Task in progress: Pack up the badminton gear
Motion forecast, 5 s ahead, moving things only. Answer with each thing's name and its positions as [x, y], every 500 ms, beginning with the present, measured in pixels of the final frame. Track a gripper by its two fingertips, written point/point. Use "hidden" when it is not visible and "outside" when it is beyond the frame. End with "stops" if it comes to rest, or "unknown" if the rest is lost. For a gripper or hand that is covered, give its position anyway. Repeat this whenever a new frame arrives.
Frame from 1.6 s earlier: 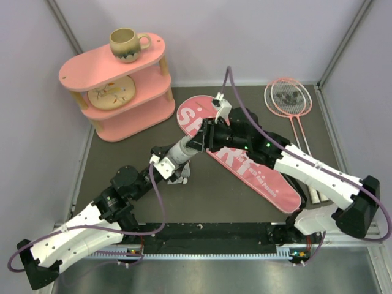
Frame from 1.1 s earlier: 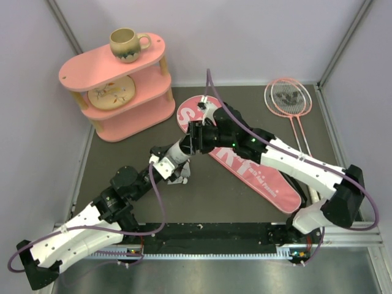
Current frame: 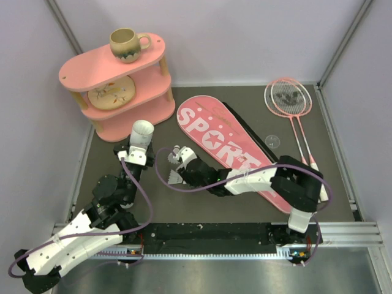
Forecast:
white shuttlecock tube: [135, 165] [135, 165] [139, 165] [149, 169] [159, 174] [162, 175] [162, 175] [157, 173] [148, 170] [138, 168] [135, 166]
white shuttlecock: [143, 131] [143, 131] [149, 132] [167, 142] [186, 153] hidden hidden hidden hidden hidden hidden
white shuttlecock: hidden hidden [200, 159] [208, 152] [213, 149] [197, 154] [190, 156] [179, 152] [163, 144] [148, 135] [141, 132]
robot's left gripper: [133, 135]/[151, 139] [132, 135]/[151, 139] [140, 135]/[157, 141] [167, 141]/[180, 153] [182, 150]/[192, 165] [183, 151]/[193, 166] [184, 151]/[193, 167] [179, 149]/[189, 164] [161, 140]/[175, 151] [135, 136]/[153, 141] [132, 136]/[150, 140]
robot's right gripper: [187, 176]/[194, 169] [186, 164]/[188, 162] [203, 156]/[203, 156] [215, 146]/[215, 146] [223, 140]/[223, 140] [202, 152]/[205, 151] [195, 153]/[203, 149] [180, 156]/[187, 151] [201, 147]/[215, 139] [187, 166]/[198, 158] [173, 159]/[182, 151]

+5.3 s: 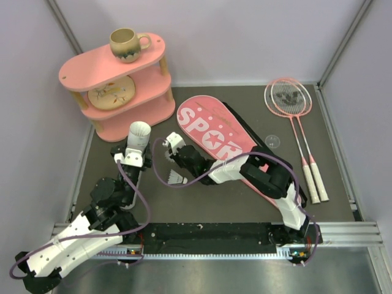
white shuttlecock tube: [134, 166] [147, 169] [158, 172] [161, 175] [161, 175] [160, 175] [150, 170] [135, 165] [126, 166] [125, 167] [130, 166]
white shuttlecock: [139, 132] [163, 141] [184, 151] [188, 156] hidden hidden hidden hidden hidden hidden hidden
white shuttlecock: [171, 154] [195, 144] [211, 141] [204, 154] [196, 157] [189, 157] [169, 145] [140, 131] [121, 131] [119, 130] [130, 130]
white shuttlecock: [176, 178] [176, 178] [176, 178] [176, 178] [176, 178] [176, 178] [176, 178] [176, 178] [176, 178] [180, 180] [183, 183]
robot's left gripper: [131, 136]/[149, 140] [146, 136]/[163, 144] [177, 147]/[188, 161] [183, 152]/[192, 167] [183, 152]/[193, 168] [182, 152]/[191, 167] [169, 143]/[182, 155] [122, 135]/[141, 137] [109, 138]/[128, 136] [113, 138]/[132, 137] [123, 136]/[142, 137]
robot's right gripper: [175, 152]/[176, 151] [194, 144]/[194, 144] [214, 137]/[214, 137] [211, 151]/[211, 151] [198, 155]/[204, 151] [182, 160]/[190, 154] [192, 149]/[209, 139] [185, 154]/[204, 155] [167, 166]/[184, 166] [175, 173]/[181, 172] [185, 167]/[185, 167]

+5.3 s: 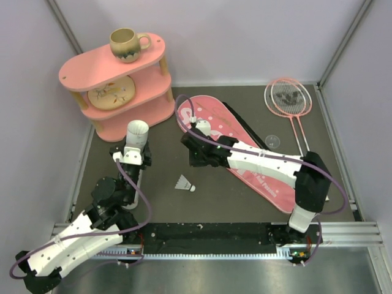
white shuttlecock tube: [133, 165] [133, 165] [133, 165] [134, 165] [155, 170] [161, 174] [161, 175] [160, 174] [159, 173] stops
white shuttlecock: [137, 130] [136, 130] [135, 130] [139, 130] [178, 146] [190, 157] hidden hidden hidden hidden hidden
white shuttlecock: [184, 184] [184, 186] [189, 189] [192, 181] [212, 142] [203, 142] [194, 152] [191, 153] [187, 151] [184, 148] [183, 148]
robot's left gripper: [129, 136]/[147, 139] [128, 136]/[146, 139] [127, 136]/[146, 139] [130, 136]/[148, 139] [170, 142]/[183, 154] [185, 152]/[194, 167] [183, 151]/[192, 167] [183, 151]/[192, 166] [180, 150]/[190, 164] [174, 145]/[186, 158] [174, 145]/[186, 158]
robot's right gripper: [192, 161]/[193, 160] [175, 176]/[190, 174] [187, 181]/[188, 180] [196, 172]/[196, 172] [222, 132]/[222, 132] [208, 127]/[208, 127] [197, 147]/[202, 146] [184, 153]/[194, 148] [183, 153]/[197, 146] [241, 124]/[261, 129] [264, 140]/[271, 141]

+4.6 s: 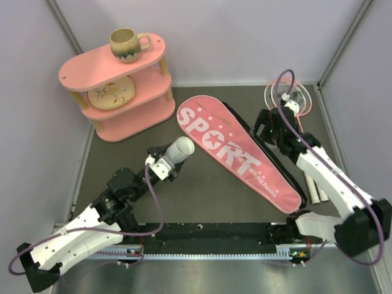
white shuttlecock tube: [157, 171] [157, 171] [157, 171] [157, 171] [158, 171] [162, 173] [166, 174] [166, 175] [164, 176] [162, 175] [160, 174]
white shuttlecock: [183, 148] [183, 148] [183, 147] [184, 147] [185, 148] [192, 152] [196, 156] [196, 159] [194, 160] [191, 159] [188, 155]
clear round tube lid: [273, 142] [273, 142] [274, 142] [275, 143] [269, 135] [230, 142] [206, 151] [201, 156] [199, 158] [196, 157] [193, 154]
robot's left gripper: [174, 145]/[186, 158] [174, 145]/[186, 158] [174, 145]/[186, 158] [174, 145]/[186, 158] [175, 145]/[187, 158] [182, 148]/[192, 162] [188, 153]/[197, 168] [188, 155]/[196, 171] [185, 157]/[193, 172] [184, 155]/[192, 171] [182, 153]/[191, 168]
robot's right gripper: [253, 129]/[272, 135] [264, 138]/[270, 139] [266, 139]/[271, 140] [267, 143]/[269, 143] [265, 135]/[265, 135] [215, 147]/[215, 147] [202, 156]/[202, 156] [196, 161]/[196, 161] [192, 161]/[192, 161] [192, 158]/[192, 158] [188, 154]/[188, 154]

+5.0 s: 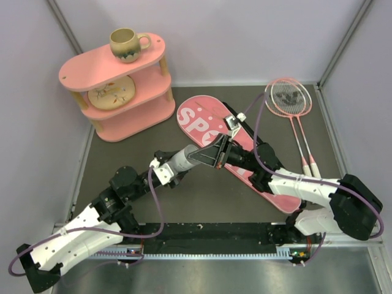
white shuttlecock tube: [160, 174] [159, 173] [156, 172] [160, 176] [164, 177] [163, 177] [161, 181] hidden [153, 185] [153, 189] [154, 196]
white shuttlecock: [189, 156] [185, 154] [179, 152] [187, 160] [193, 163] [195, 162] hidden hidden hidden hidden hidden
clear round tube lid: [193, 154] [188, 151] [182, 149] [191, 158] [198, 161] [200, 160] hidden hidden hidden hidden hidden
robot's left gripper: [182, 153]/[191, 168] [178, 151]/[188, 165] [172, 150]/[183, 164] [178, 155]/[187, 170] [187, 158]/[194, 175] [187, 151]/[196, 166] [189, 162]/[193, 176] [185, 169]/[187, 188] [185, 159]/[191, 180] [176, 153]/[191, 170] [164, 139]/[186, 151]
robot's right gripper: [188, 155]/[188, 155] [183, 151]/[183, 151] [174, 153]/[174, 153] [182, 156]/[182, 156] [198, 156]/[200, 155] [213, 151]/[220, 149] [223, 161]/[231, 159] [227, 165]/[235, 163] [227, 161]/[240, 160] [206, 170]/[216, 170] [209, 168]/[218, 168]

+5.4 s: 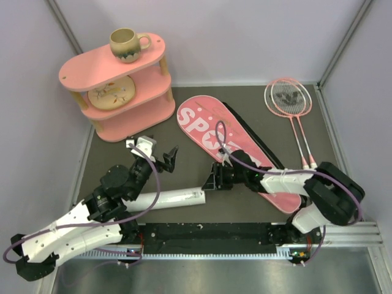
white shuttlecock tube: [154, 201] [136, 201] [123, 206] [122, 200] stops
clear round tube lid: [203, 195] [185, 201] [172, 201] [171, 195] stops
pink racket bag: [233, 149] [233, 149] [233, 149] [233, 149] [233, 149] [226, 146] [219, 144] [216, 147] [212, 150] [211, 153] [211, 153]
robot's left gripper: [155, 136]/[177, 146] [153, 137]/[175, 147] [163, 141]/[185, 151] [184, 131]/[204, 142] [203, 133]/[215, 139] [208, 138]/[220, 142] [210, 143]/[224, 146] [213, 146]/[226, 148] [206, 136]/[221, 136] [214, 135]/[226, 136] [223, 136]/[225, 137]
robot's right gripper: [202, 188]/[209, 188] [184, 190]/[187, 191] [192, 168]/[198, 172] [258, 132]/[271, 140] [257, 145]/[270, 149] [245, 156]/[245, 156] [236, 144]/[236, 144] [222, 144]/[222, 144] [224, 151]/[224, 151] [223, 154]/[223, 154] [224, 156]/[224, 156]

